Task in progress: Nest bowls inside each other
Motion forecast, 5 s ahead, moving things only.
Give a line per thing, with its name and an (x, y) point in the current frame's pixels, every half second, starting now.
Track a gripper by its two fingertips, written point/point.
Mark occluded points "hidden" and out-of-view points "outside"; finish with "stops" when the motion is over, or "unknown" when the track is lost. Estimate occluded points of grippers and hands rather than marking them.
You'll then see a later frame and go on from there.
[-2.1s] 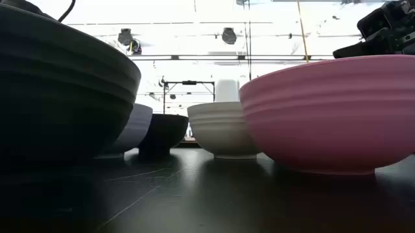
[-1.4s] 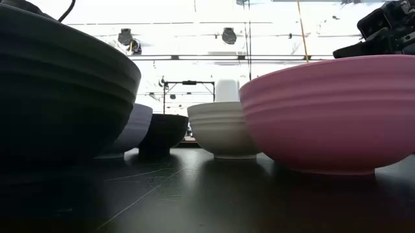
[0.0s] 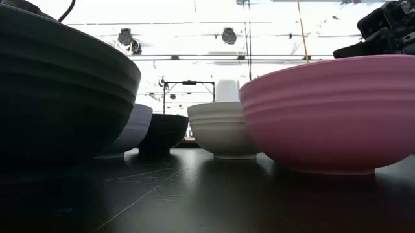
left gripper: (81, 52)/(81, 52) (81, 52)/(81, 52) (81, 52)/(81, 52) (81, 52)/(81, 52) (81, 52)/(81, 52) (81, 52)/(81, 52) (81, 52)/(81, 52) (82, 50)/(82, 50) (85, 45)/(85, 45) (91, 25)/(92, 26) (97, 4)/(98, 6)

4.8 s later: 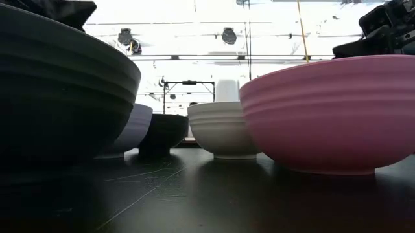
left gripper: (95, 5)/(97, 7) (99, 3)/(101, 5) (103, 1)/(105, 3) (115, 4)/(116, 6) (118, 3)/(119, 6) (118, 4)/(119, 7) (118, 6)/(119, 8) (118, 6)/(119, 9) (110, 0)/(119, 10) stops
right gripper: (333, 50)/(333, 59) (325, 43)/(323, 51) (316, 36)/(313, 43) (310, 45)/(309, 53) (310, 62)/(310, 67) (313, 75)/(311, 78) (316, 93)/(310, 93) (326, 98)/(313, 98) (318, 100)/(303, 100) (316, 103)/(300, 102) (315, 103)/(297, 103)

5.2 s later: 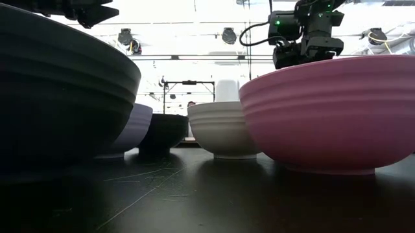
black bowl: hidden hidden hidden hidden hidden hidden hidden hidden (249, 59) (242, 54) (232, 55)
left gripper: (113, 0)/(119, 12) (112, 0)/(119, 12) (112, 0)/(119, 11) (112, 0)/(119, 11) (112, 0)/(119, 12) (112, 1)/(119, 14) (112, 1)/(119, 14) (112, 1)/(119, 14) (112, 1)/(119, 14) (113, 4)/(120, 17) (116, 8)/(123, 21)
right gripper: (315, 102)/(296, 103) (315, 111)/(296, 111) (314, 118)/(296, 118) (311, 117)/(293, 117) (310, 120)/(293, 120) (302, 131)/(288, 131) (295, 131)/(288, 130) (282, 113)/(279, 112) (259, 68)/(257, 66) (250, 53)/(248, 50) (242, 52)/(240, 50)

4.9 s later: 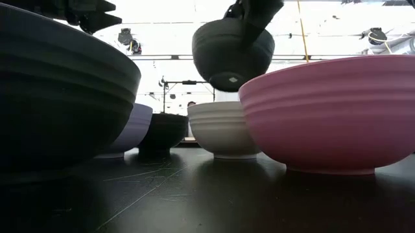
black bowl: (233, 54) (228, 62) (235, 71) (241, 89) (249, 105) (250, 110) (249, 112) (248, 114) stops
white bowl: (235, 128) (235, 128) (235, 128) (240, 129) (248, 130) stops
right gripper: (243, 50)/(241, 49) (241, 58)/(239, 56) (248, 73)/(246, 71) (252, 92)/(250, 90) (262, 108)/(260, 106) (262, 107)/(258, 105) (259, 101)/(252, 99) (255, 80)/(247, 78) (249, 36)/(242, 35) (262, 9)/(256, 8) (305, 37)/(301, 42)

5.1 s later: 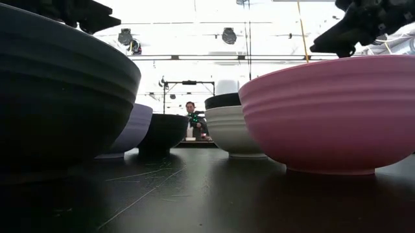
black bowl: (154, 133) (154, 133) (154, 133) (154, 133) (154, 133) (154, 133) (154, 133) (154, 133) (159, 132) (154, 126) (170, 98)
left gripper: (112, 11)/(121, 22) (128, 39)/(130, 43) (160, 57)/(159, 64) (143, 91)/(150, 85) (132, 106)/(143, 102) (130, 115)/(144, 109) (130, 121)/(145, 116) (135, 124)/(147, 120) (135, 130)/(139, 129) (140, 126)/(143, 125) (156, 101)/(159, 100)
right gripper: (314, 42)/(311, 49) (317, 51)/(315, 58) (317, 51)/(315, 58) (322, 56)/(320, 61) stops

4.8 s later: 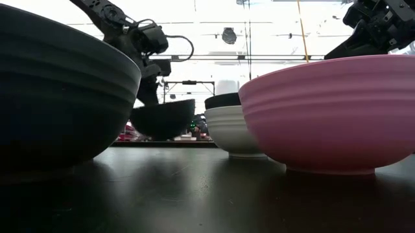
black bowl: (247, 117) (247, 117) (247, 117) (247, 117) (247, 117) (247, 119) (240, 118) (234, 115) (227, 114) (223, 113) (233, 111)
black bowl: (163, 120) (181, 65) (212, 64) (229, 59) (233, 52) (236, 70) (238, 97) (233, 104) (226, 105) (222, 105) (232, 102)
white bowl: (247, 130) (247, 130) (247, 130) (247, 130) (247, 130) (247, 130) (240, 129) (233, 128) (226, 128) (223, 128) (234, 126)
left gripper: (149, 123)/(152, 122) (165, 69)/(169, 68) (197, 69)/(200, 68) (214, 65)/(217, 63) (218, 58)/(221, 57) (220, 77)/(223, 75) (220, 101)/(223, 100) (215, 107)/(218, 106) (209, 108)/(212, 107) (207, 109)/(210, 107) (217, 105)/(220, 104)
right gripper: (324, 58)/(322, 63) (324, 58)/(322, 63) (328, 60)/(326, 66) (326, 61)/(324, 66) (323, 60)/(321, 66) (322, 60)/(320, 65) (323, 60)/(321, 65) (324, 60)/(322, 65) (330, 62)/(328, 67) (329, 60)/(326, 65) (333, 49)/(328, 56)

